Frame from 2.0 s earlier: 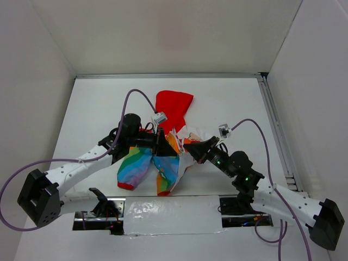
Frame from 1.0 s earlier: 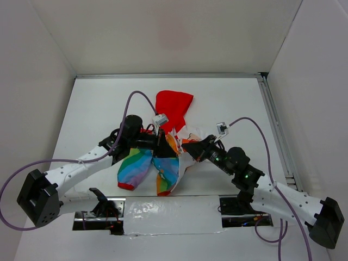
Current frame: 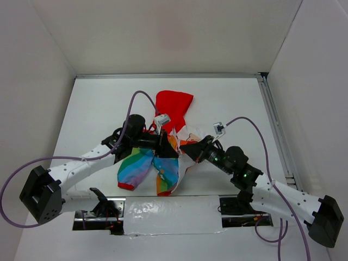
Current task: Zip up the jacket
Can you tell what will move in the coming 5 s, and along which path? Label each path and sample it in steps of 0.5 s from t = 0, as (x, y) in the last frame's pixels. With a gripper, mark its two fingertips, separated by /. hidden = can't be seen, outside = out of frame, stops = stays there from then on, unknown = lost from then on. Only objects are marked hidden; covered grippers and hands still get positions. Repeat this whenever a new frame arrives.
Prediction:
robot's left gripper: (179, 155)/(179, 155) (182, 156)/(182, 156) (185, 157)/(185, 157) (188, 159)/(188, 159) (188, 150)/(188, 150) (183, 147)/(183, 147) (183, 149)/(183, 149) (184, 149)/(184, 149) (183, 149)/(183, 149) stops
robot's right gripper: (180, 146)/(180, 146) (181, 144)/(181, 144) (184, 144)/(184, 144) (187, 145)/(187, 145) (187, 146)/(193, 146) (187, 152)/(194, 151) (181, 148)/(188, 146) (181, 148)/(185, 147) (181, 149)/(183, 149) (182, 148)/(182, 148) (178, 143)/(178, 143)

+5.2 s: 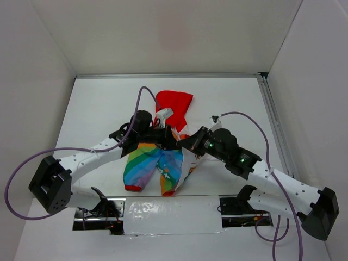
robot's left gripper: (181, 148)/(181, 148) (183, 152)/(183, 152) (183, 157)/(183, 157) (181, 156)/(181, 156) (180, 154)/(180, 154) (180, 154)/(180, 154) (180, 153)/(180, 153) (170, 146)/(176, 149) (173, 140)/(177, 146) (180, 144)/(181, 151) (182, 150)/(182, 151)
robot's right gripper: (179, 141)/(179, 141) (181, 140)/(181, 140) (174, 131)/(176, 133) (176, 123)/(184, 128) (182, 148)/(189, 149) (177, 149)/(180, 149) (179, 149)/(179, 149) (183, 149)/(183, 149) stops

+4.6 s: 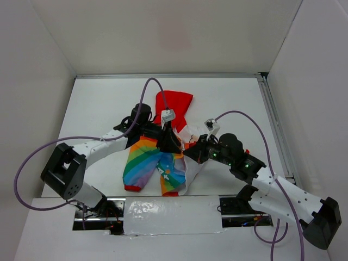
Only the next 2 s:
rainbow jacket with red hood: (172, 146) (172, 146) (172, 145) (172, 140) (164, 128)
robot's left gripper: (181, 145)/(181, 151) (182, 150)/(182, 150) (182, 133)/(182, 133) (171, 111)/(171, 111) (142, 97)/(145, 95)
robot's right gripper: (184, 151)/(184, 151) (186, 149)/(186, 149) (186, 149)/(186, 149) (198, 148)/(198, 148) (202, 145)/(204, 145)

